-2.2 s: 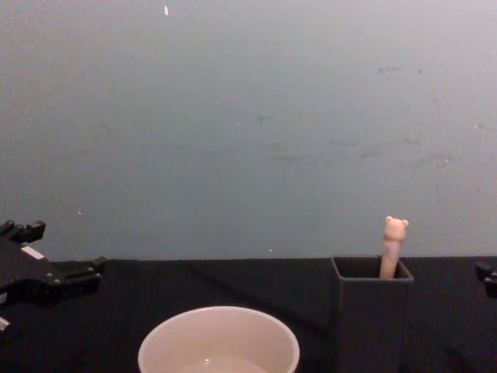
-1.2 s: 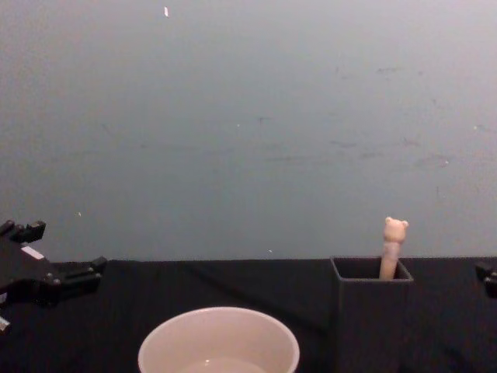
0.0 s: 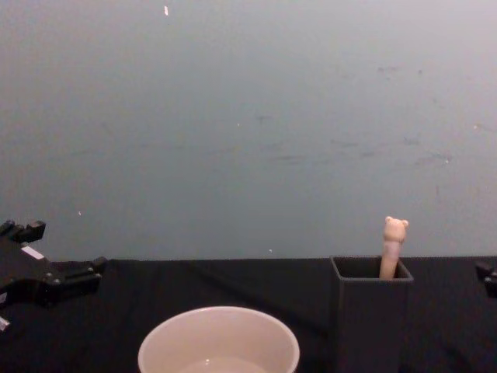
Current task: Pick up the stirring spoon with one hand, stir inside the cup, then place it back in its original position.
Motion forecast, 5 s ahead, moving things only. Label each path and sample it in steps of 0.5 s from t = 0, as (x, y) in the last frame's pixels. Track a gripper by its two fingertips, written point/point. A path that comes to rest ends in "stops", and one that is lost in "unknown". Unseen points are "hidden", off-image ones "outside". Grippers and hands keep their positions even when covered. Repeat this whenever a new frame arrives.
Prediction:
spoon with bear-shaped handle: (384, 292) (384, 292) (384, 292) (384, 292) (384, 292) (384, 292) (384, 292) (384, 292) (384, 292) (382, 278) (381, 230)
robot's right gripper: (486, 270)/outside (480, 269)/outside (449, 253)/outside (425, 249)/(465, 234) (386, 240)/(425, 225) (364, 244)/(403, 227) (362, 245)/(401, 227) (369, 240)/(394, 229) (380, 237)/(389, 233) (377, 229)/(386, 225) (382, 168)/(392, 163)

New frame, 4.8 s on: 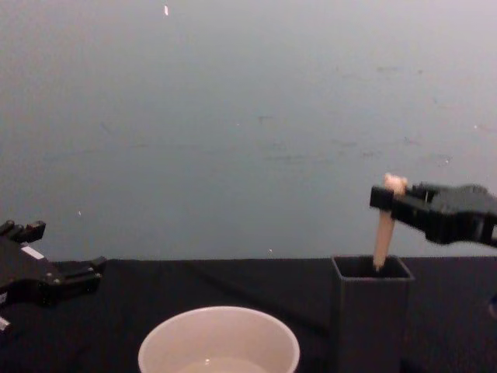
spoon with bear-shaped handle: (379, 257) (384, 190) (366, 151) (291, 188) (251, 257) (235, 280) (228, 297) (248, 303) (248, 323) (229, 307) (238, 295)
robot's right gripper: (379, 196)/(388, 192) (392, 122)/(401, 118) (375, 82)/(385, 79) (296, 116)/(306, 111) (249, 191)/(258, 182) (223, 231)/(233, 221) (217, 239)/(227, 228) (246, 241)/(255, 230) (236, 268)/(245, 255) (205, 256)/(215, 244) (233, 230)/(243, 221)

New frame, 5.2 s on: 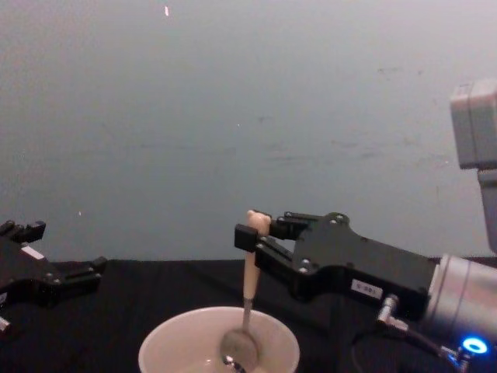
spoon with bear-shaped handle: (248, 292) (261, 313) (244, 324) (235, 302) (259, 290) (265, 308) (230, 324) (222, 294) (245, 285) (258, 307) (254, 326)
robot's right gripper: (242, 233)/(252, 223) (263, 250)/(273, 239) (231, 269)/(241, 256) (227, 234)/(237, 224) (256, 229)/(266, 220) (267, 244)/(277, 234) (220, 262)/(231, 251) (217, 225)/(227, 216) (238, 223)/(249, 214) (261, 239)/(271, 230) (228, 277)/(238, 265)

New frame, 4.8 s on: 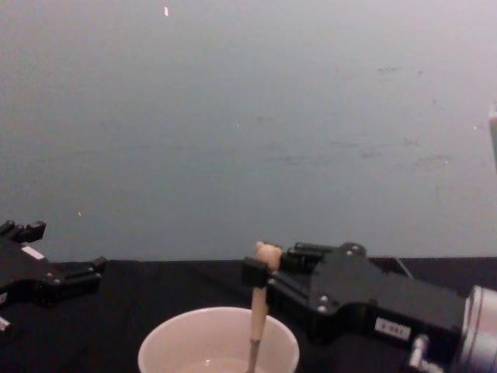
spoon with bear-shaped handle: (257, 331) (250, 317) (243, 304) (252, 269) (285, 203) (335, 144) (381, 153) (388, 186) (384, 235) (380, 252) (376, 268)
robot's right gripper: (249, 269)/(259, 258) (206, 259)/(217, 248) (222, 233)/(232, 223) (236, 225)/(247, 216) (269, 145)/(280, 137) (351, 67)/(361, 60) (390, 88)/(399, 81) (392, 121)/(401, 113) (383, 171)/(391, 163) (368, 215)/(376, 208) (362, 224)/(371, 217)

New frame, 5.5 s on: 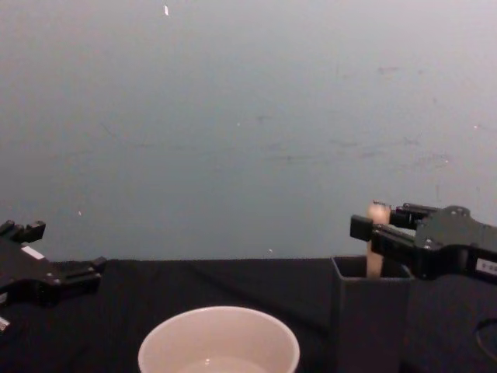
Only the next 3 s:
spoon with bear-shaped handle: (373, 284) (376, 286) (380, 289) stops
robot's right gripper: (358, 224)/(373, 213) (348, 231)/(380, 205) (349, 196)/(389, 166) (413, 117)/(468, 101) (405, 229)/(458, 211) (402, 240)/(454, 220) (402, 237)/(454, 218)

